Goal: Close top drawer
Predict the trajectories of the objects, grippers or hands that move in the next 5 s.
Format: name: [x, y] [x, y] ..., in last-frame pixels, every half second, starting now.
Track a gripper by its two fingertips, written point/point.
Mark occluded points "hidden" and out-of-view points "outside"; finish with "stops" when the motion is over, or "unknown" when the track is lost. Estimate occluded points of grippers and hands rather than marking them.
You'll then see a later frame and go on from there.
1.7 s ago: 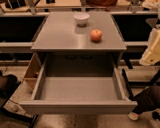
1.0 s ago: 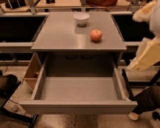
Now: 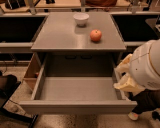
grey top drawer: [78, 82] [78, 82] [78, 82] [78, 82] [78, 82] [78, 82] [78, 81] [78, 79] [78, 75] [78, 71] [78, 69]
robot gripper with yellow fingers: [116, 69]/[114, 86] [111, 87]/[110, 98] [106, 105]/[106, 110] [103, 108]/[103, 112] [100, 115]/[100, 119] [99, 118]/[98, 121] [96, 117]/[96, 120] [92, 112]/[91, 115] [89, 106]/[88, 109] [87, 103]/[87, 106] [86, 100]/[86, 102]

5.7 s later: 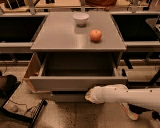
grey top drawer: [78, 67] [79, 64] [79, 63] [79, 60] [79, 58] [79, 57] stops
robot gripper with yellow fingers: [86, 95]/[85, 97] [85, 90]/[85, 92] [85, 85]/[84, 88] [85, 82]/[85, 85] [85, 79]/[85, 81] [84, 75]/[84, 78] [84, 74]/[84, 76] [84, 73]/[83, 79] [84, 73]/[82, 80] [84, 75]/[83, 78] [85, 76]/[85, 79]

